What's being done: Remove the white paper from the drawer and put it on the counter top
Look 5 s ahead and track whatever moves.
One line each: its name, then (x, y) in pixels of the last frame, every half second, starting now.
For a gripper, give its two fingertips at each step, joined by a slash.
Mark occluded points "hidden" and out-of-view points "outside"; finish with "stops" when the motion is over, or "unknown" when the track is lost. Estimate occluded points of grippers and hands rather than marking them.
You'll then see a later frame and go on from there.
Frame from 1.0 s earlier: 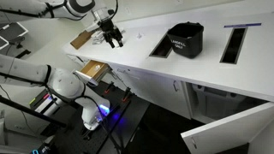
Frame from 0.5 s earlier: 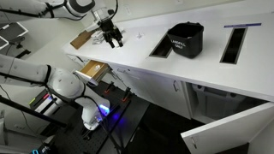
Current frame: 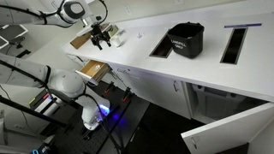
gripper: (110, 46)/(102, 50) (104, 51)/(96, 54) (100, 54)/(93, 56) (94, 59)/(88, 60) (91, 60)/(85, 61) (94, 61)/(88, 62) (94, 65)/(89, 65) (96, 67)/(92, 67) (98, 69)/(94, 68) stops

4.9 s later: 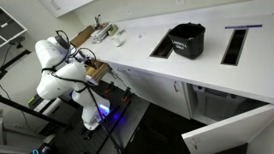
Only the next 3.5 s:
crumpled white paper: (97, 67) (92, 67) (86, 61) (85, 53) (92, 51) (99, 49) (102, 50) (103, 51)
gripper: (96, 69)/(96, 69) (92, 70)/(92, 70) (85, 65)/(85, 65) (86, 55)/(85, 55) (95, 50)/(95, 50) (101, 50)/(101, 50) (100, 53)/(98, 53) (97, 52)/(91, 53)

